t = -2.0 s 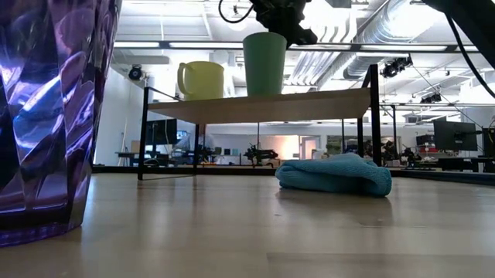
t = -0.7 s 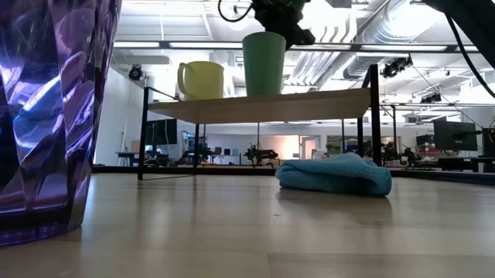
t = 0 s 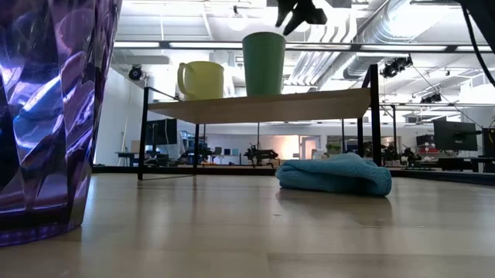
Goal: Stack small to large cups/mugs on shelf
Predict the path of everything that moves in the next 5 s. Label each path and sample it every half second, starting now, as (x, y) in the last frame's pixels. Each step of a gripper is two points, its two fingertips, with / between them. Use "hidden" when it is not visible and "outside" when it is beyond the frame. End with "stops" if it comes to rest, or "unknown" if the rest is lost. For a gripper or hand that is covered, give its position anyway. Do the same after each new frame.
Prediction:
robot's right gripper: (278, 37)/(284, 45) outside outside outside outside outside outside outside outside outside/(83, 5) (91, 1)/(105, 29)

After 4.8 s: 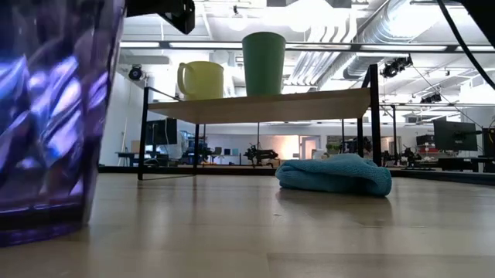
purple faceted tumbler: (44, 111) (48, 111) (56, 107) (54, 102) (54, 86) (59, 44) (74, 35) (90, 25) (110, 15) (145, 5) (195, 2)
robot's right gripper: outside/(103, 27) (92, 3)/(104, 27) (95, 13)/(96, 14) (91, 4)/(91, 4) outside outside outside outside outside outside outside

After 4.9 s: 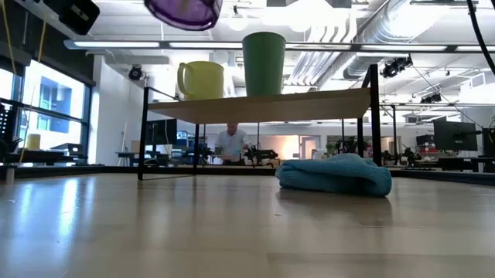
purple faceted tumbler: (186, 2) (232, 3) (271, 4) (291, 3) (309, 2) (312, 2) (316, 2) (319, 1) (319, 1) (317, 1) (321, 4)

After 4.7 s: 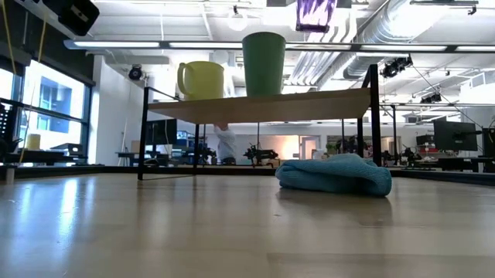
purple faceted tumbler: (316, 2) (325, 6) (333, 10) (338, 13) (338, 13) (338, 17) (334, 31) (331, 43) (333, 46) stops
robot's right gripper: outside outside outside outside outside (339, 5)/(339, 5) (333, 19)/(333, 19) (326, 34)/(326, 34) (329, 43)/(329, 43) stops

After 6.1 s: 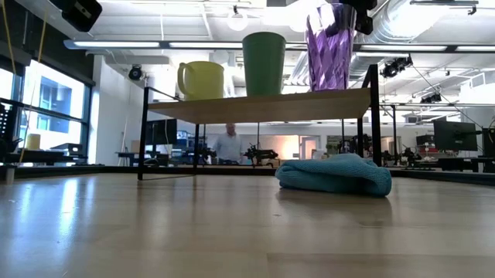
robot's right gripper: (328, 44)/(328, 45) (327, 42)/(328, 45) (325, 43)/(326, 47) (325, 42)/(327, 47) (325, 40)/(327, 48) (324, 26)/(326, 34) outside outside outside outside outside

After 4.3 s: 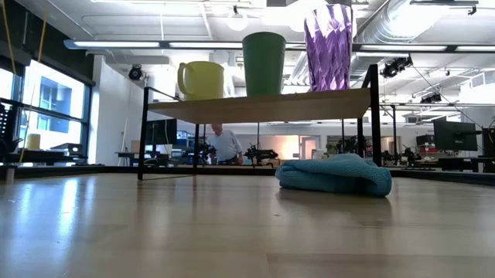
robot's left gripper: outside outside outside outside outside (121, 5)/outside (119, 1)/outside (121, 4)/outside (124, 12)/(118, 0) stops
robot's right gripper: outside outside outside outside outside outside outside/(377, 0) outside/(381, 6) (395, 5)/(388, 14) (392, 20)/(386, 28) (393, 32)/(386, 39)

